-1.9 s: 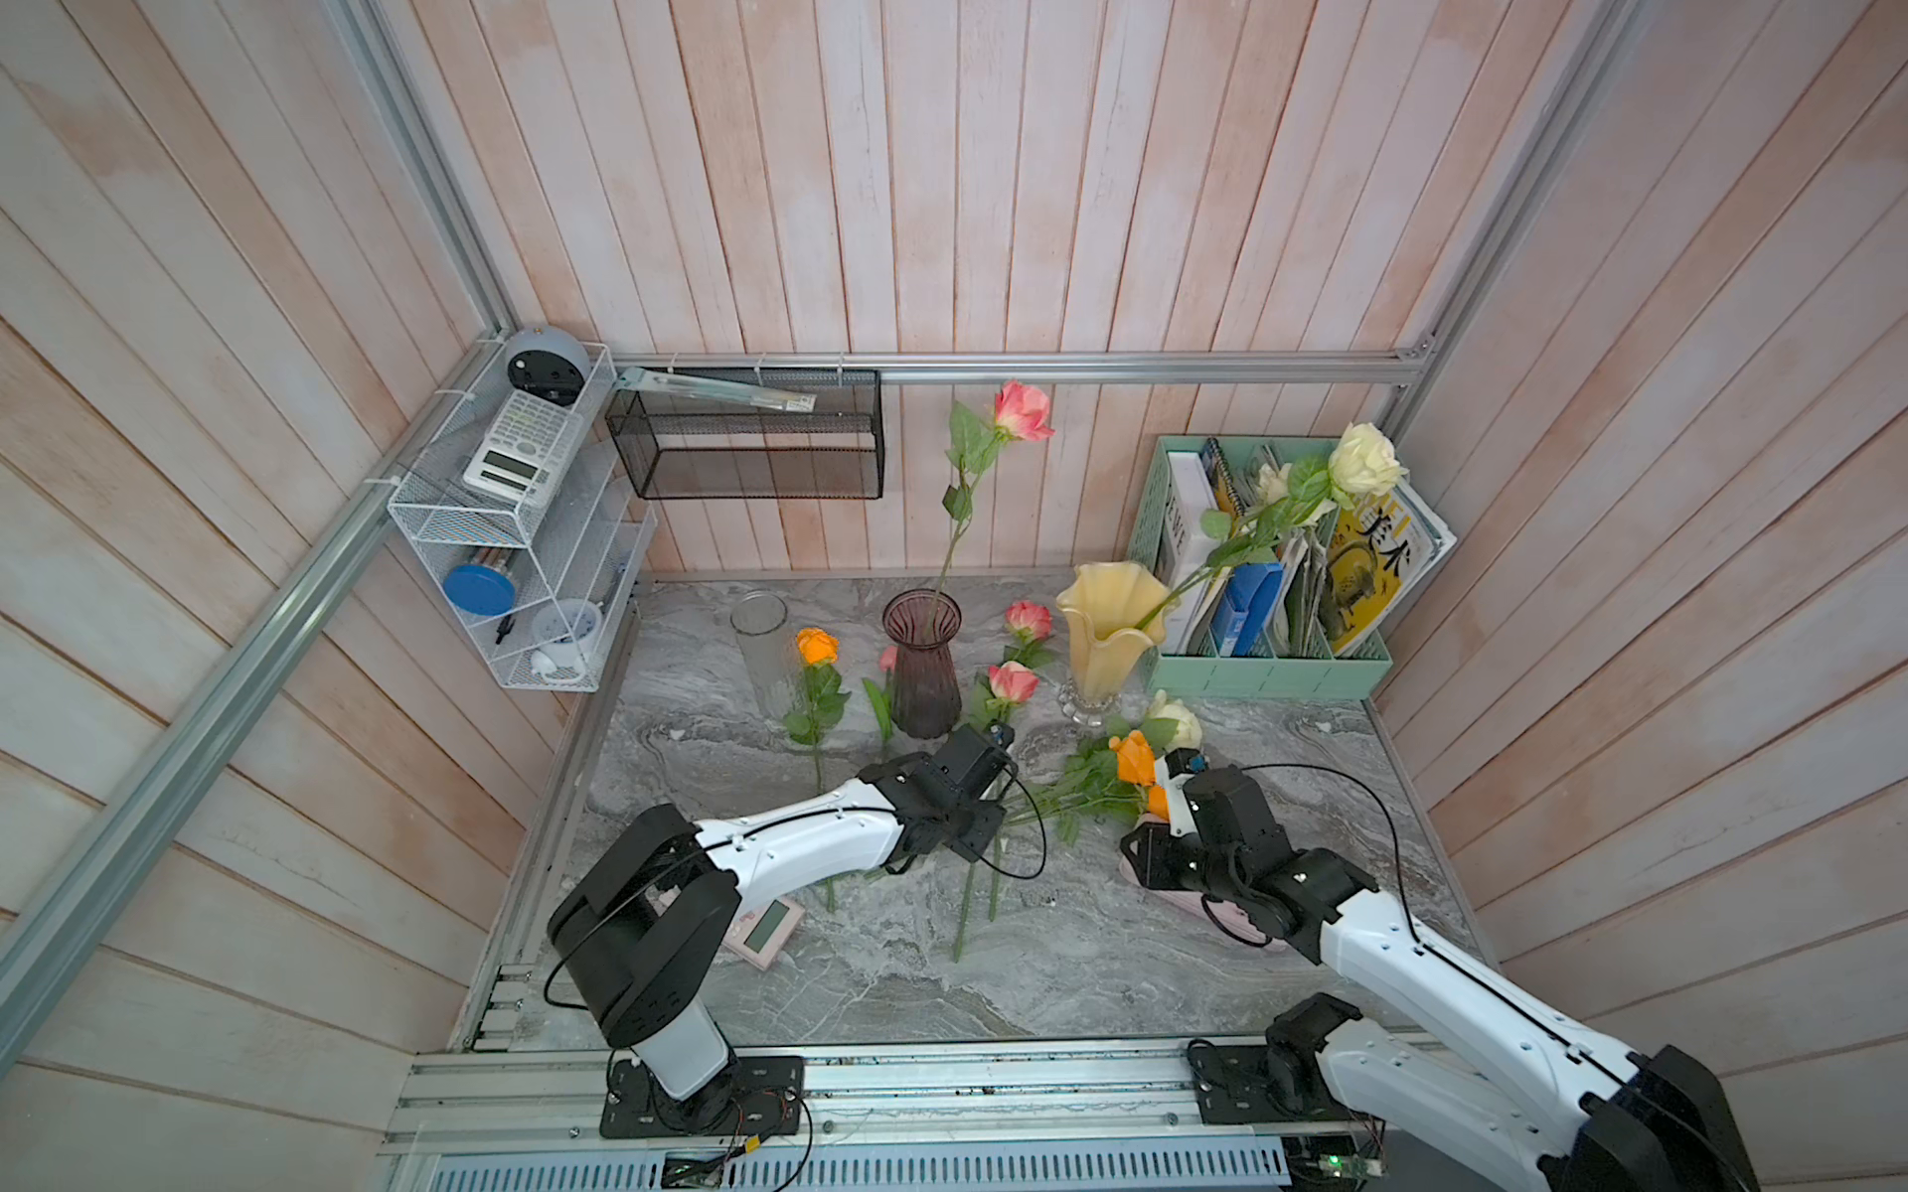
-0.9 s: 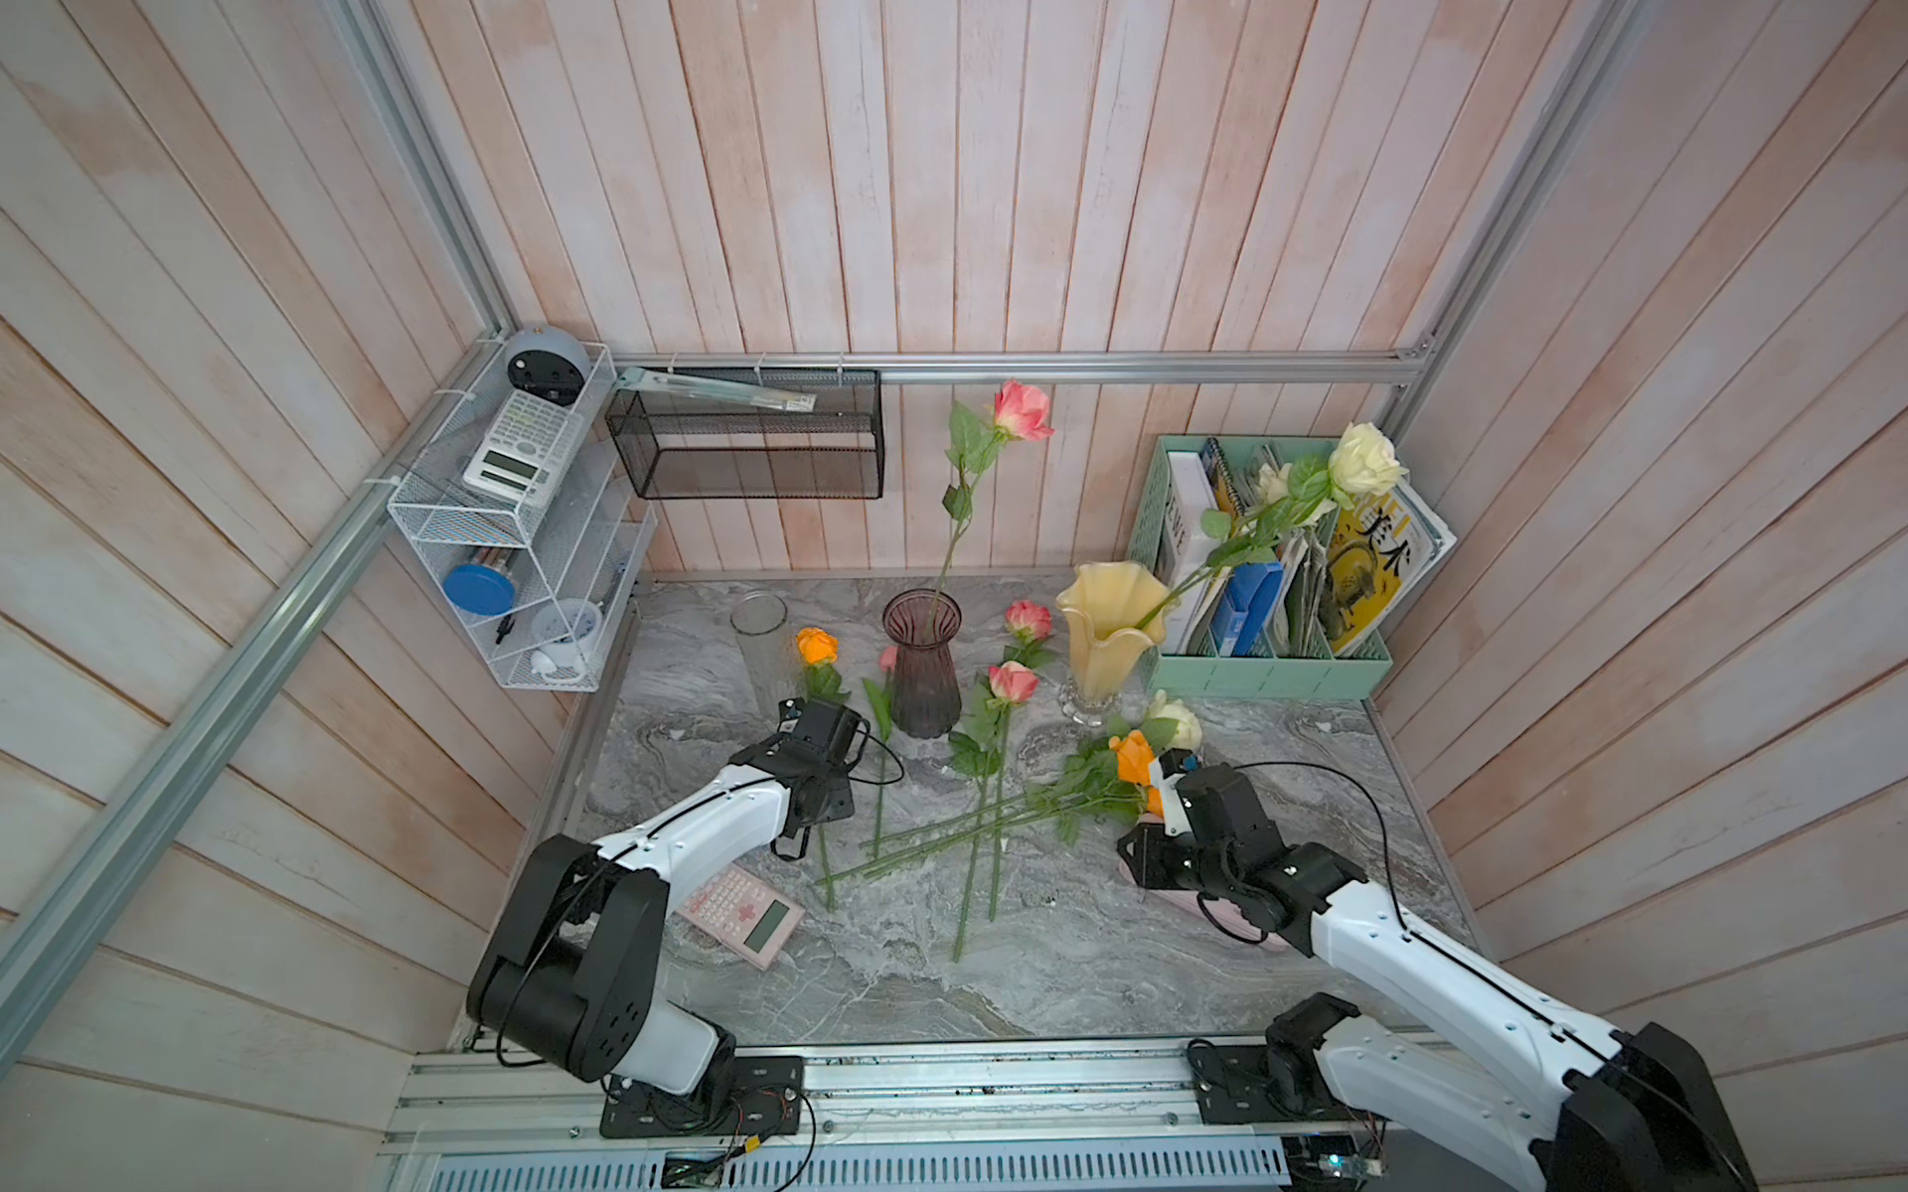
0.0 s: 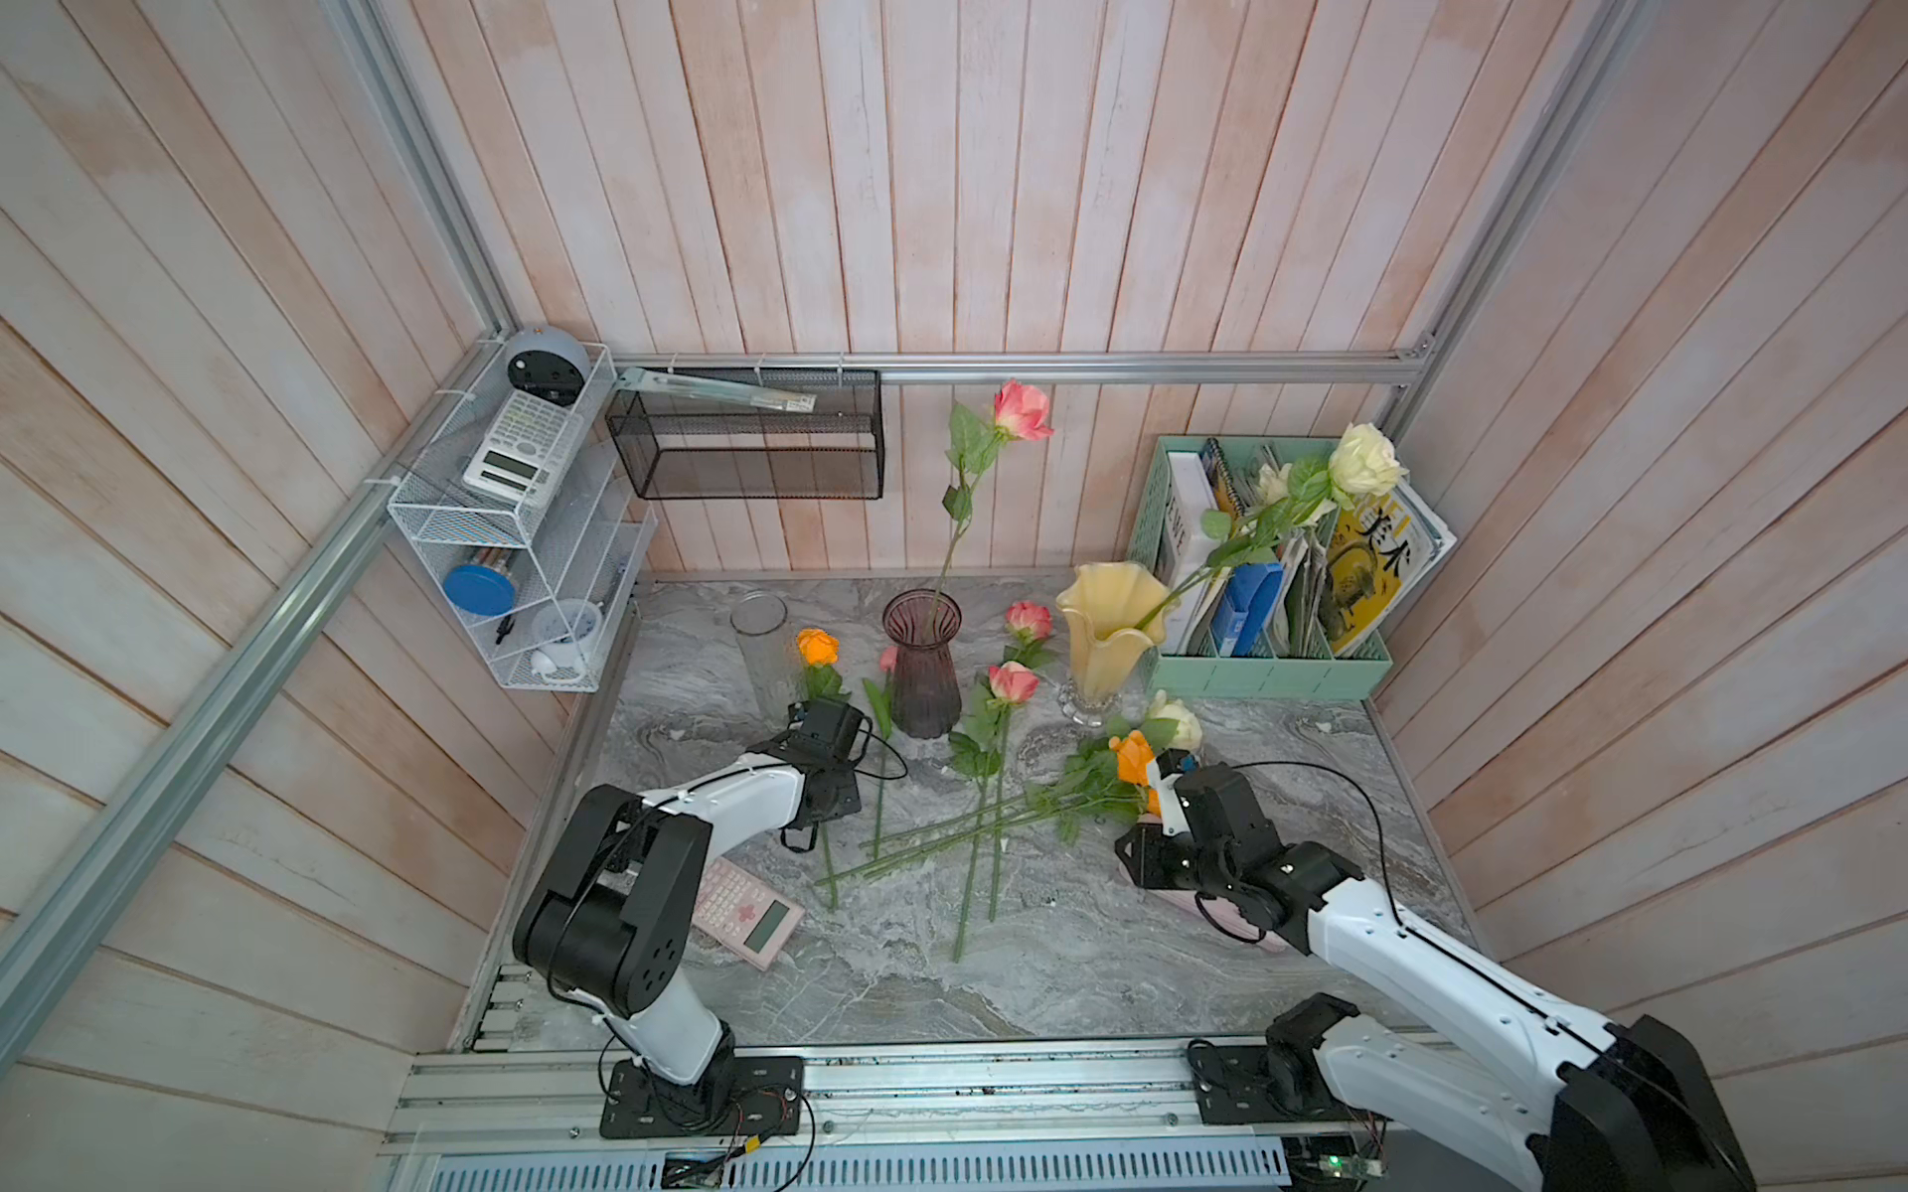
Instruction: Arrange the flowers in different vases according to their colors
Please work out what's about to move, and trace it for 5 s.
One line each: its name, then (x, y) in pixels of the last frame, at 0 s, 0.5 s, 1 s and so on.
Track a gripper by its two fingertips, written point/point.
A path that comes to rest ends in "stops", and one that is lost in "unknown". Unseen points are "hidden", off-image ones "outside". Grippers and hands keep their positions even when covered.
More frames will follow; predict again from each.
small orange rose: (817, 751) (823, 721) (817, 596) (749, 447) (713, 415) (698, 432) (689, 411) (719, 444) (752, 527) (763, 554) (763, 554)
robot's left gripper: (819, 800)/(827, 799) (825, 768)/(829, 767) (821, 691)/(825, 691) (756, 564)/(761, 564) (732, 529)/(737, 529) (717, 526)/(721, 525) (714, 506)/(718, 505) (731, 529)/(735, 529) (693, 580)/(758, 566) (737, 647)/(812, 639) (834, 763)/(883, 762)

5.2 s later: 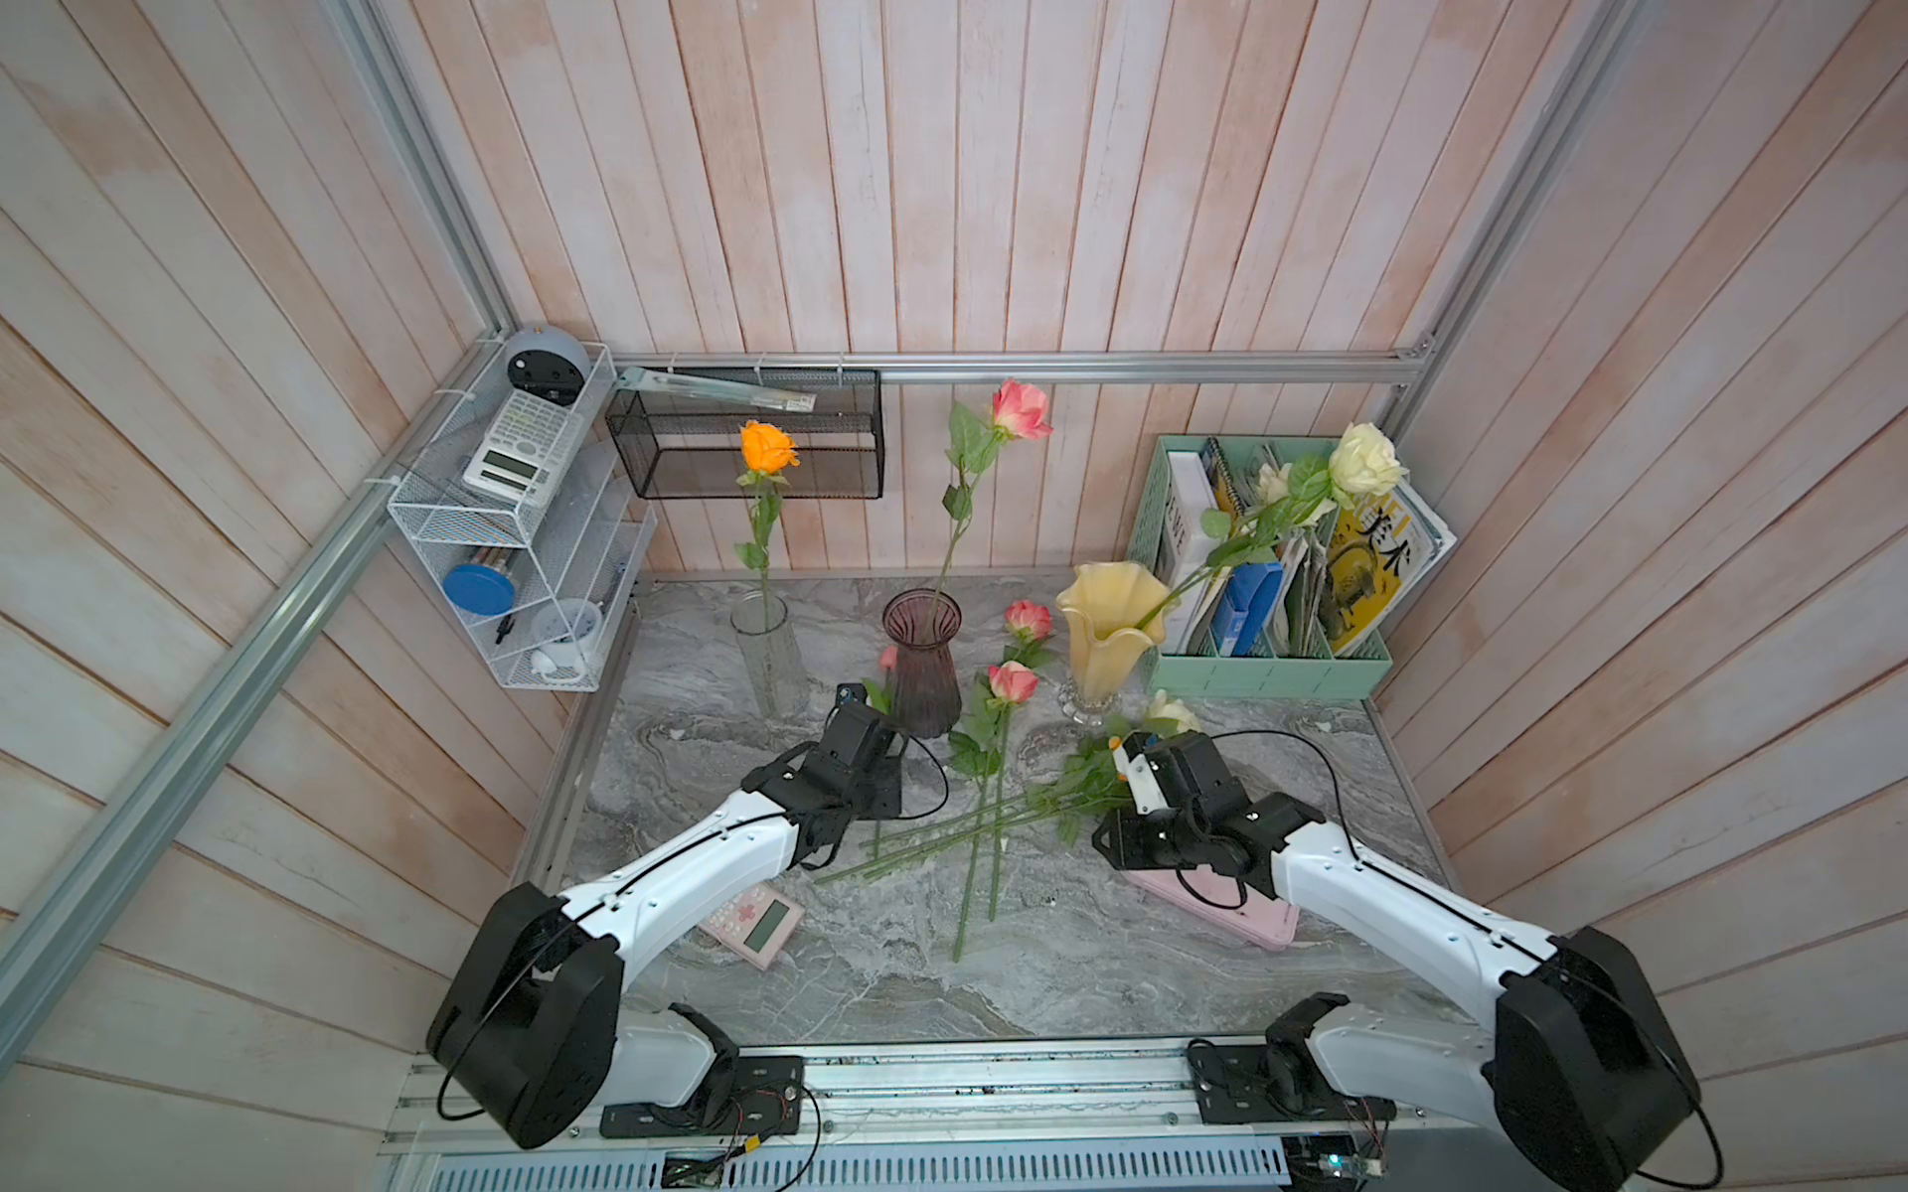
pink tulip: (882, 745) (882, 745) (882, 745) (880, 746) (870, 751) (838, 703) (877, 582) (937, 473) (960, 457) (956, 525) (941, 626)
robot's left gripper: (848, 780)/(893, 780) (869, 788)/(911, 788) (873, 777)/(903, 777) (873, 781)/(886, 781) (866, 784)/(869, 785) (836, 750)/(839, 750) (827, 689)/(831, 689) (935, 562)/(939, 563) (946, 525)/(950, 526) (941, 572)/(951, 575) (894, 595)/(952, 609)

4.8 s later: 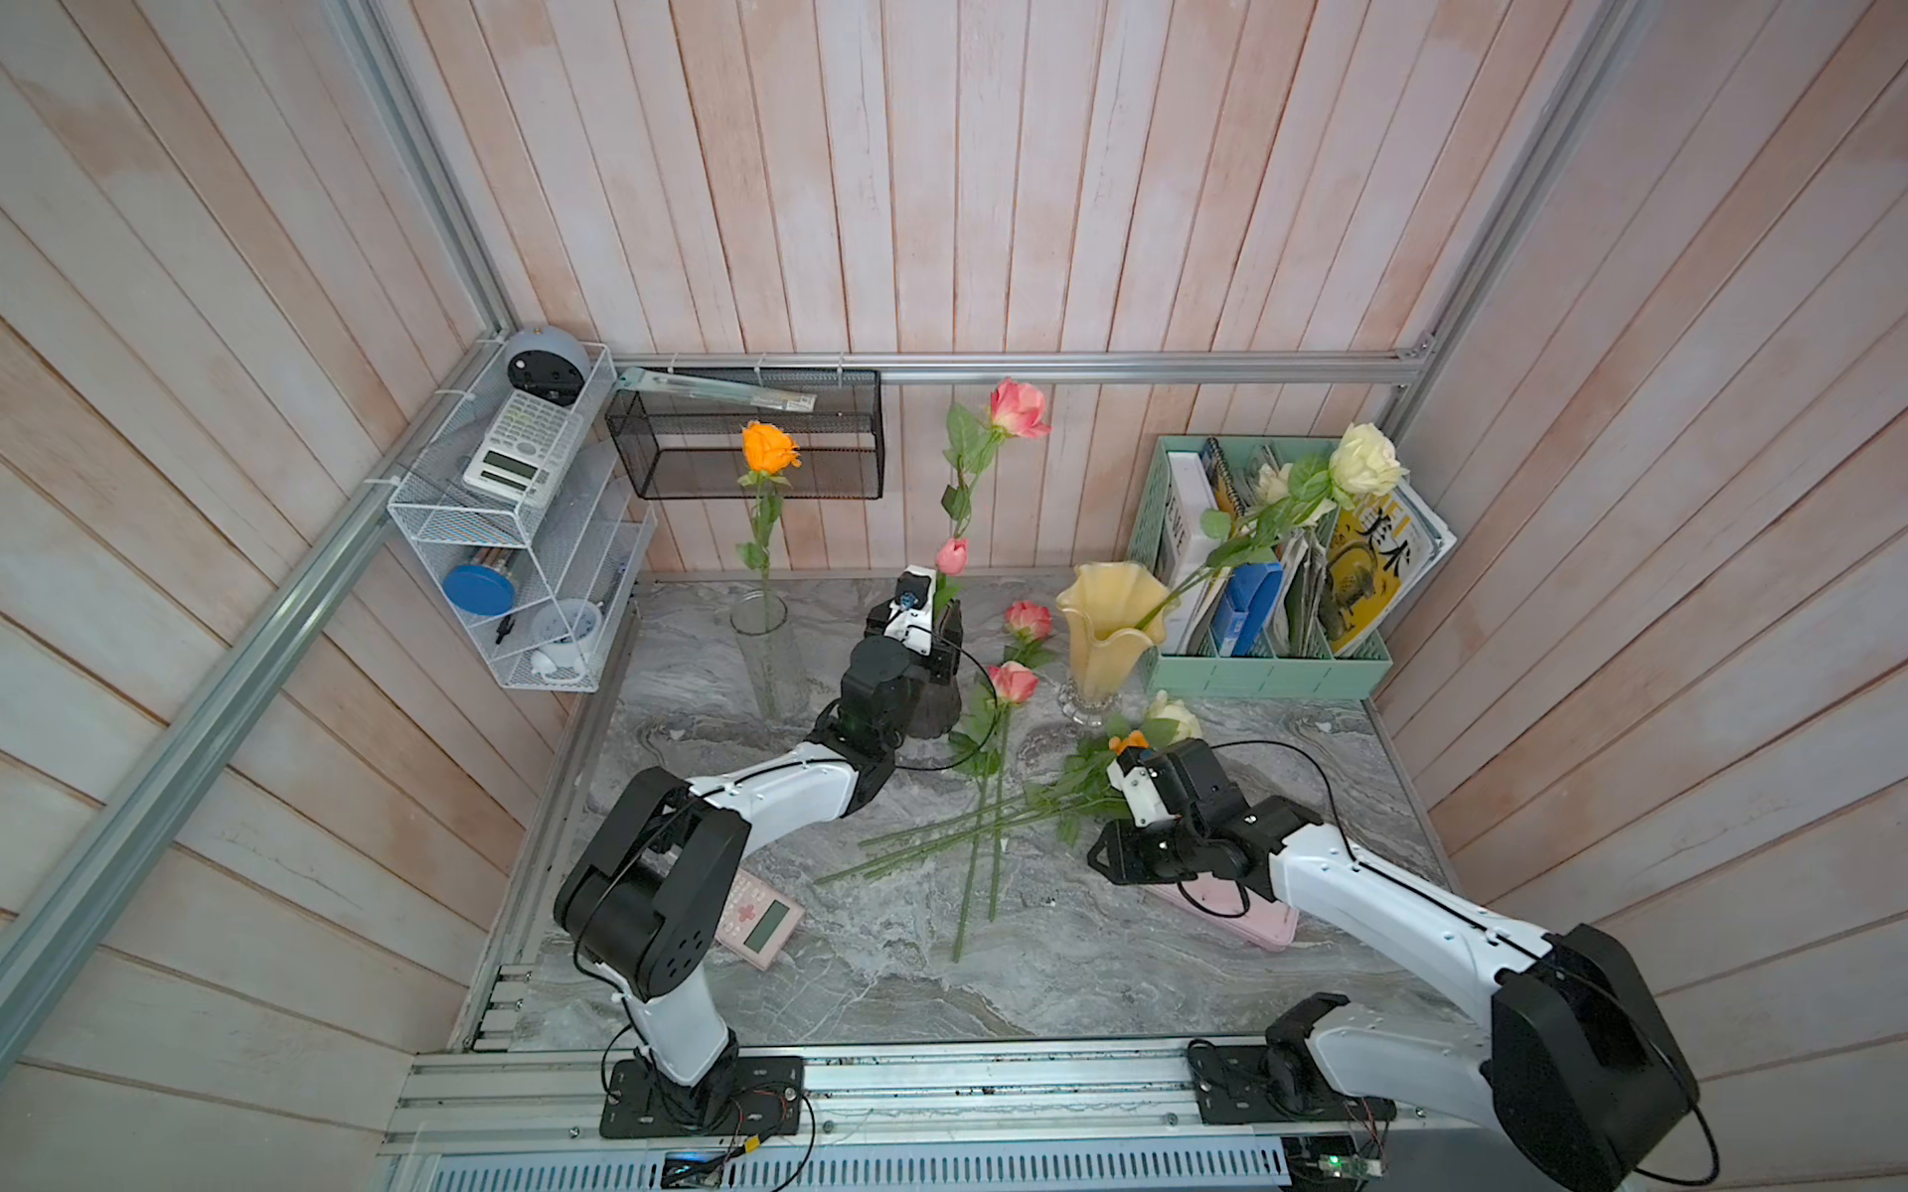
long orange rose: (1014, 811) (1014, 811) (1014, 811) (1014, 811) (1014, 811) (1013, 810) (1011, 808) (1005, 796) (1008, 787) (1019, 768) (1031, 745)
large orange rose: (1029, 814) (1029, 814) (1029, 814) (1029, 814) (1029, 814) (1029, 813) (1029, 811) (1026, 799) (1029, 790) (1043, 771) (1055, 746)
robot's left gripper: (909, 591)/(958, 603) (921, 637)/(981, 670) (966, 787)/(1002, 826) (957, 829)/(985, 862) (956, 825)/(976, 847) (959, 830)/(971, 844) (962, 836)/(969, 844) (967, 831)/(972, 836) (968, 819)/(973, 824) (977, 816)/(981, 820) (995, 800)/(999, 804)
robot's right gripper: (1089, 860)/(1110, 860) (1093, 845)/(1115, 847) (1117, 838)/(1140, 843) (1114, 848)/(1136, 853) (1111, 851)/(1133, 855) (1111, 851)/(1133, 855) (1111, 850)/(1133, 855) (1111, 847)/(1132, 851) (1107, 844)/(1127, 848) (1073, 819)/(1091, 822) (1020, 803)/(1034, 795)

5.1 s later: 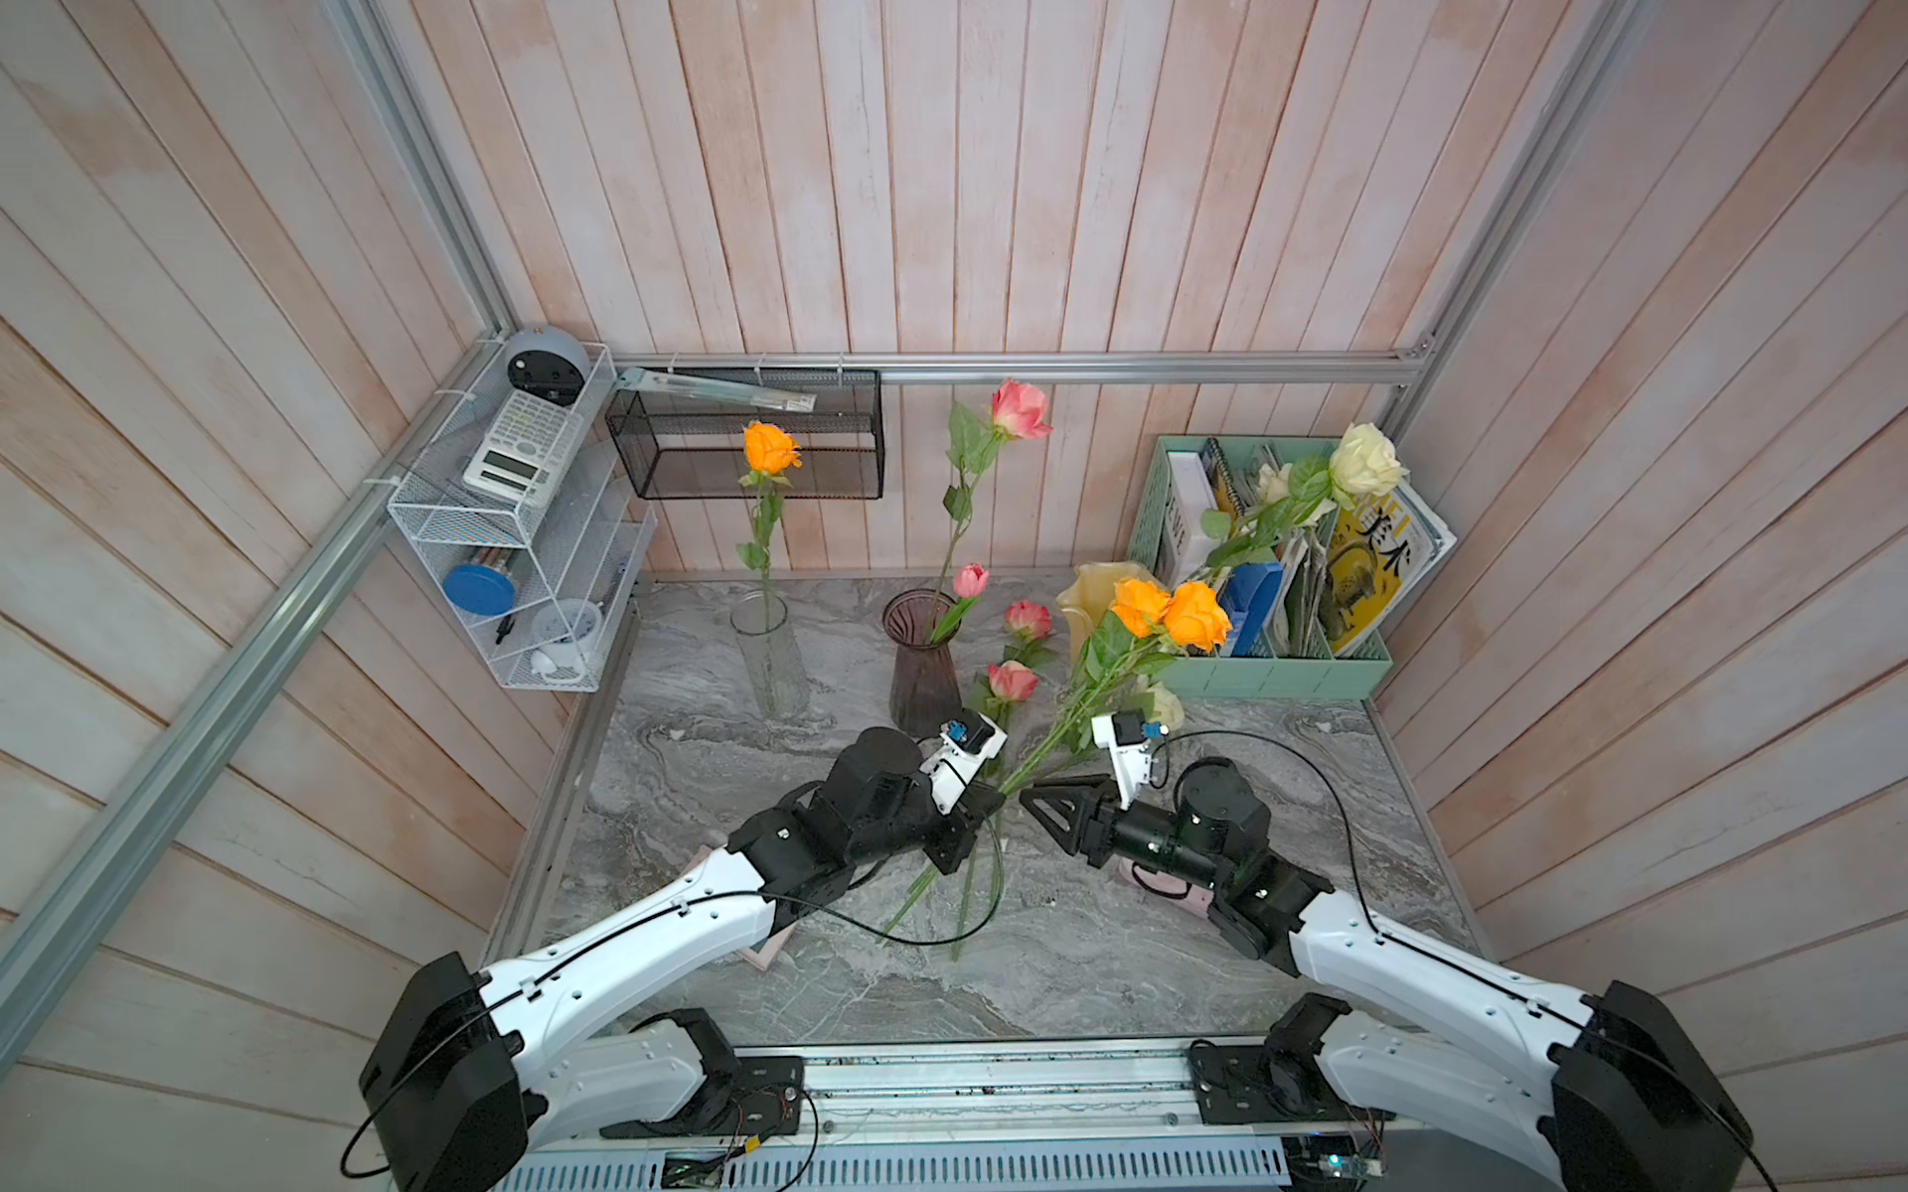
long orange rose: (1035, 739) (1035, 733) (1031, 724) (1031, 706) (1035, 715) (1024, 704) (991, 656) (909, 521) (763, 426) (695, 423) (708, 417)
large orange rose: (1058, 739) (1058, 733) (1055, 724) (1040, 703) (1055, 709) (1065, 712) (1081, 727) (1091, 742) stops
robot's left gripper: (998, 796)/(1003, 801) (1003, 794)/(1007, 799) (1001, 790)/(1006, 794) (996, 783)/(1000, 787) (991, 777)/(996, 782) (968, 756)/(974, 760) (940, 725)/(944, 728) (854, 649)/(859, 653) (770, 567)/(776, 568) (723, 540)/(728, 540) (719, 515)/(724, 515)

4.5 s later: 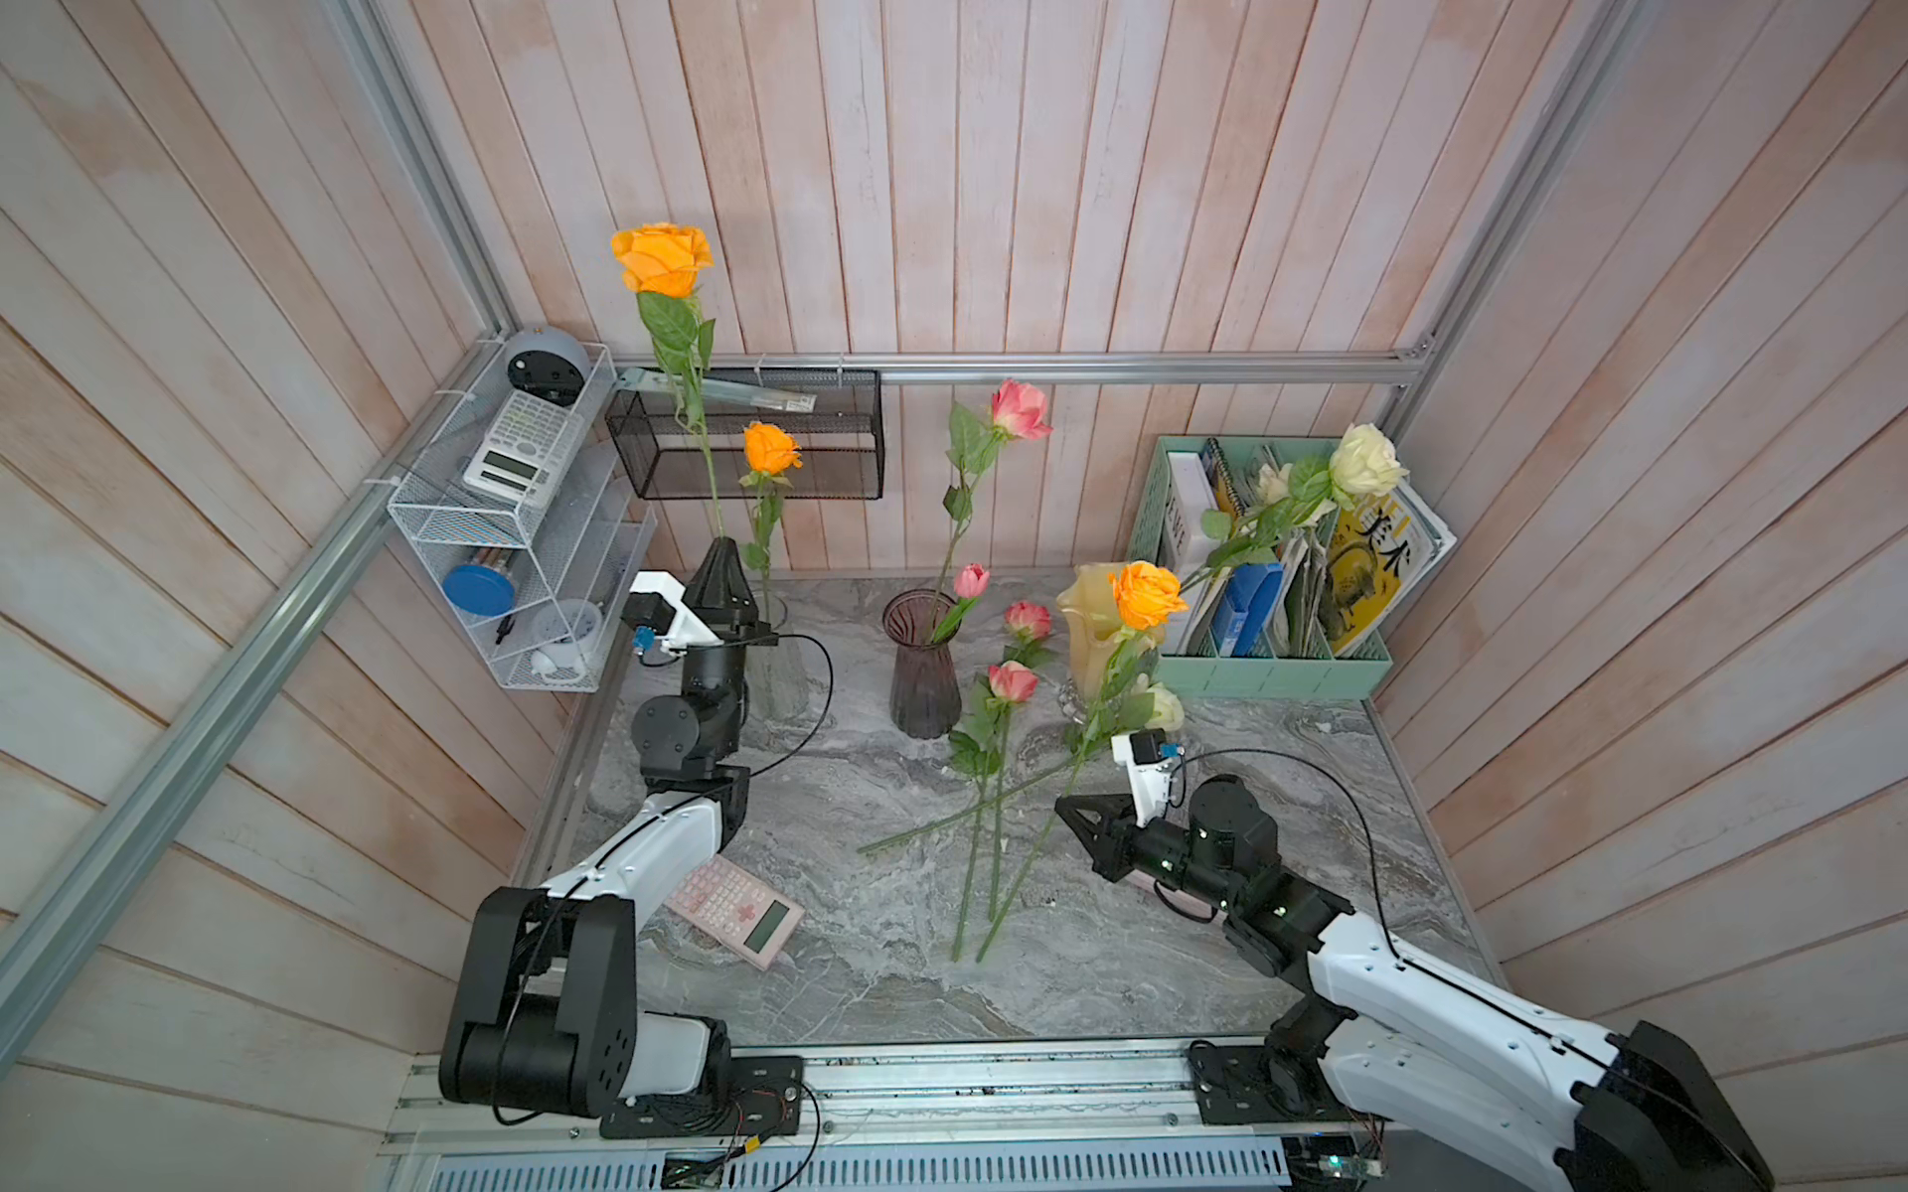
long orange rose: (695, 423) (708, 417) (722, 411) (718, 415) (844, 513) (917, 646) (941, 741) (959, 811) (973, 832) stops
large orange rose: (1082, 748) (1078, 747) (1075, 746) (1076, 745) (1081, 709) (1075, 705) (1075, 670) (1037, 622) (981, 538) (934, 407) (888, 430)
robot's left gripper: (723, 540)/(728, 540) (719, 515)/(724, 515) (732, 507)/(736, 508) (724, 521)/(729, 521) (809, 630)/(813, 633) (876, 746)/(878, 749) (875, 818)/(877, 819) (917, 852)/(920, 853) (919, 848)/(941, 851) (876, 797)/(904, 800) (825, 682)/(876, 691)
robot's right gripper: (1058, 803)/(1060, 802) (1056, 800)/(1059, 799) (1053, 799)/(1055, 798) (1055, 800)/(1057, 798) (1052, 779)/(1054, 778) (1021, 755)/(1023, 753) (1050, 746)/(1052, 743) (999, 701)/(1002, 699) (955, 642)/(957, 640) (885, 483)/(888, 481) (872, 534)/(876, 532)

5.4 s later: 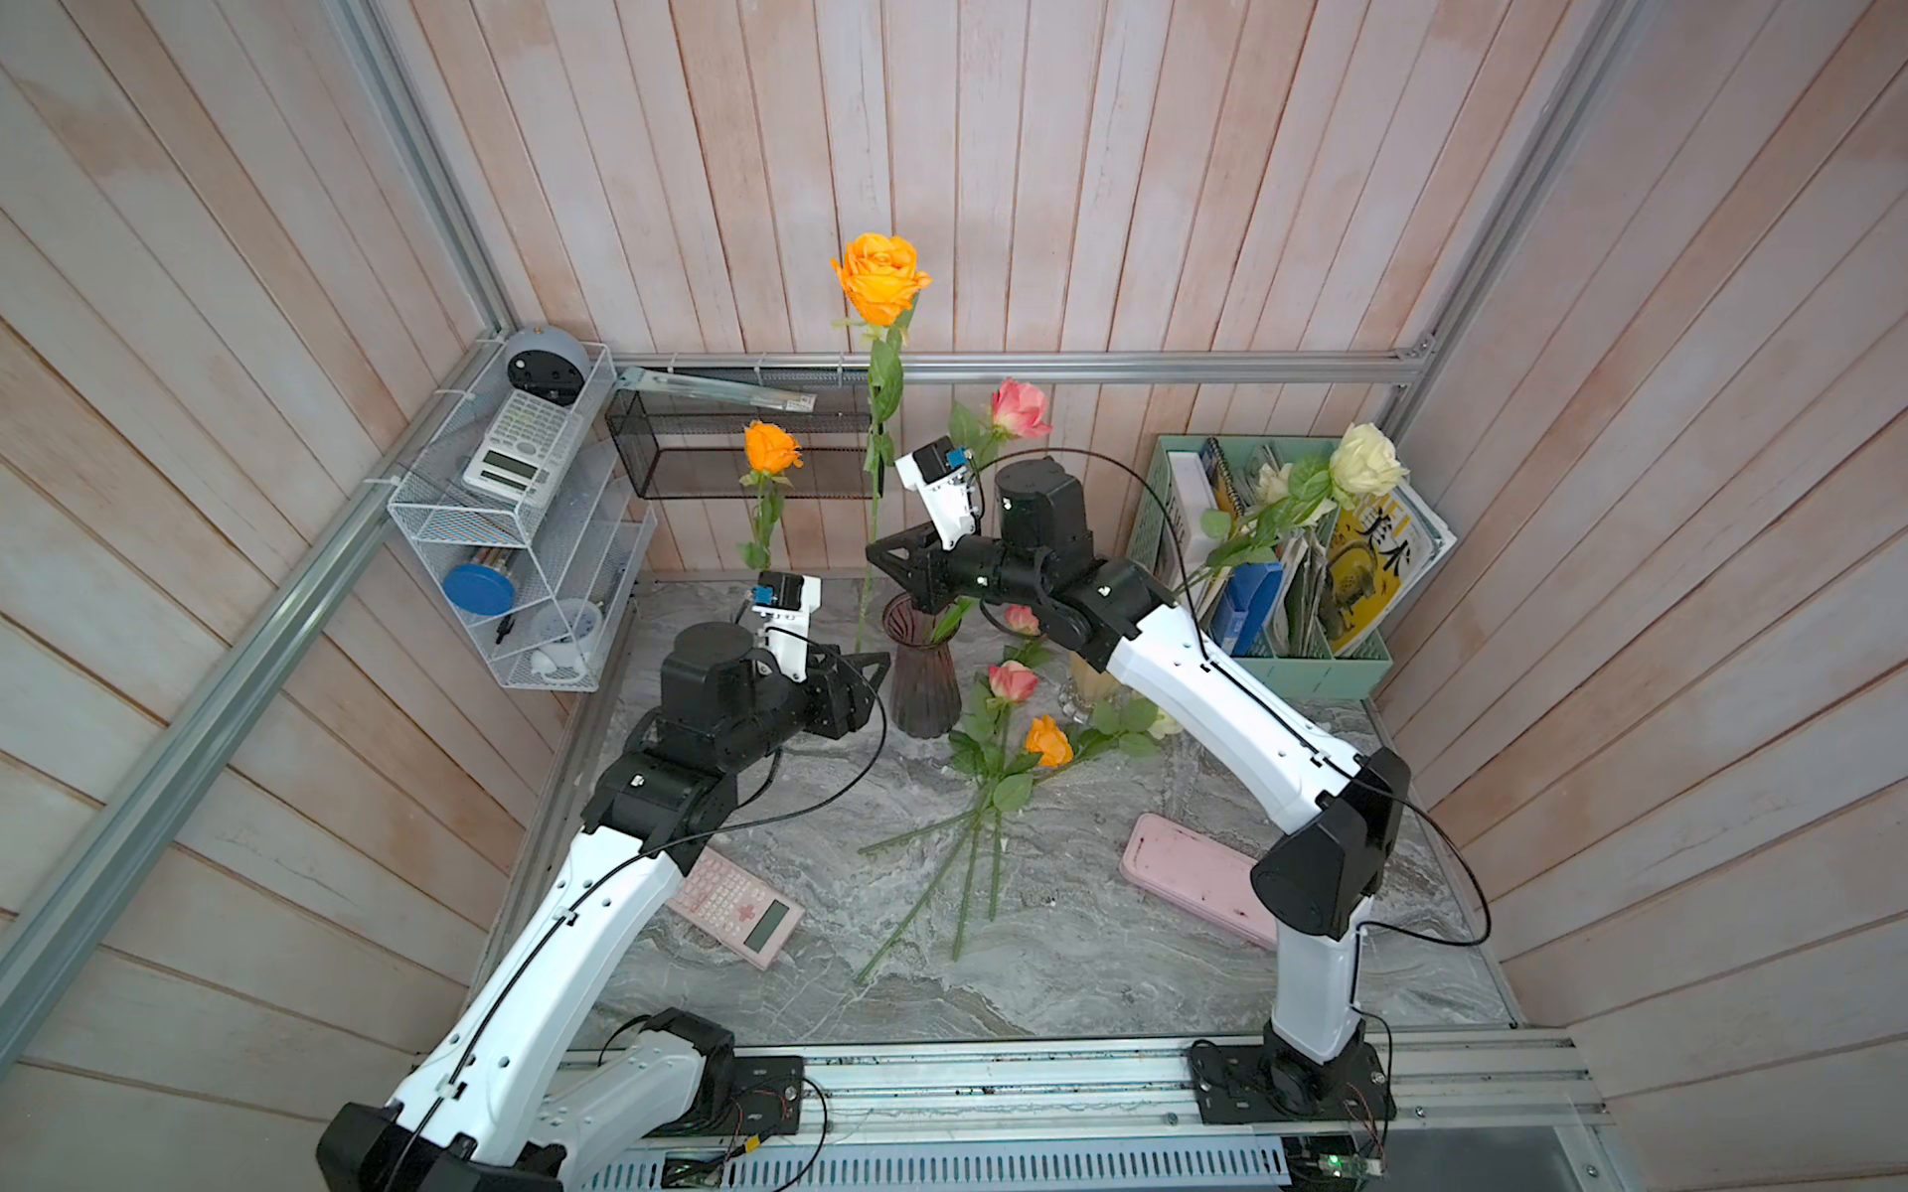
large orange rose: (877, 447) (844, 477) (781, 471) (650, 352) (667, 409) (702, 499) (709, 504) (716, 509) stops
robot's left gripper: (839, 651)/(888, 660) (849, 628)/(878, 634) (849, 616)/(852, 617) (742, 498)/(746, 498) (720, 504)/(724, 505) (723, 577)/(759, 578) (771, 551)/(825, 564) (953, 769)/(984, 798) (955, 821)/(976, 843) (952, 843)/(969, 860) (959, 845)/(965, 852)
robot's right gripper: (864, 555)/(867, 552) (841, 584)/(844, 581) (847, 617)/(879, 585) (950, 714)/(996, 665) (991, 767)/(1037, 723) (996, 765)/(1044, 721) (1053, 770)/(1106, 736) (1116, 785)/(1172, 781) (1118, 798)/(1172, 794) stops

